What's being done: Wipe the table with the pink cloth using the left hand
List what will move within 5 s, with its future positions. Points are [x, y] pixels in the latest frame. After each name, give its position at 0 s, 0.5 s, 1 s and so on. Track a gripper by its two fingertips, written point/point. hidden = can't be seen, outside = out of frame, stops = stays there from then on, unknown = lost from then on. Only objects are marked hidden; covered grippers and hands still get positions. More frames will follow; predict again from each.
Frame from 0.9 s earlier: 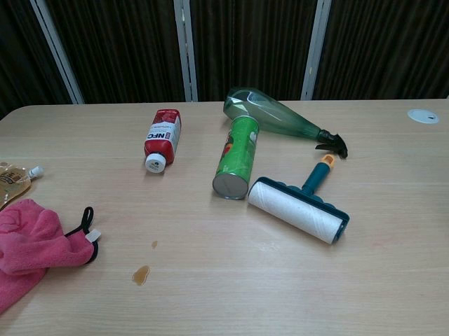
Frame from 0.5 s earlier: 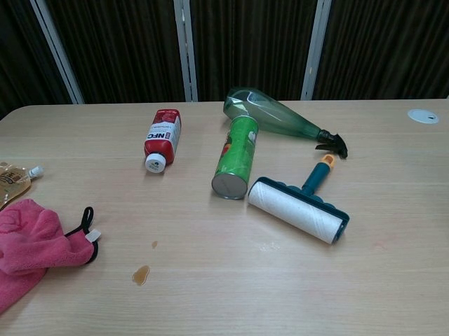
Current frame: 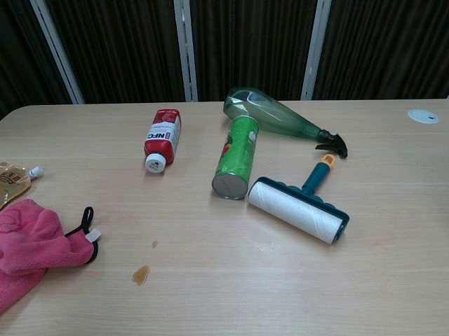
pink cloth: [32, 249] [32, 249] [32, 249] [32, 249] [34, 249] [42, 241] [100, 217] [156, 246] [144, 254] [111, 246] [85, 231]
left gripper: outside outside [0, 249]/[9, 194] [0, 253]/[27, 205] [2, 251]/[32, 216] [18, 230]/[36, 209] [77, 204]/[87, 180] [134, 232]/[144, 208] [118, 249]/[130, 226] [82, 244]/[95, 223] [59, 227]/[70, 206]

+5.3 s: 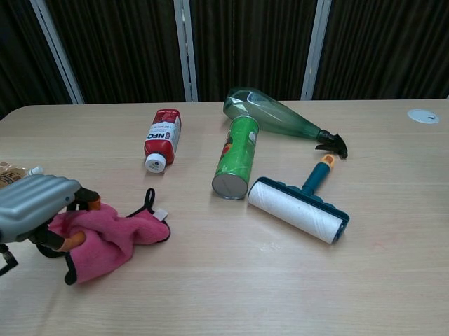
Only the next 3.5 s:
pink cloth: [104, 238] [169, 265] [120, 242] [75, 205] [56, 196] [62, 219] [60, 223] [60, 223]
left gripper: [84, 236]/[95, 213] [151, 270]/[162, 244] [93, 242]/[104, 219] [49, 198]/[58, 176] [27, 182]/[43, 143] [29, 200]/[55, 134] outside outside

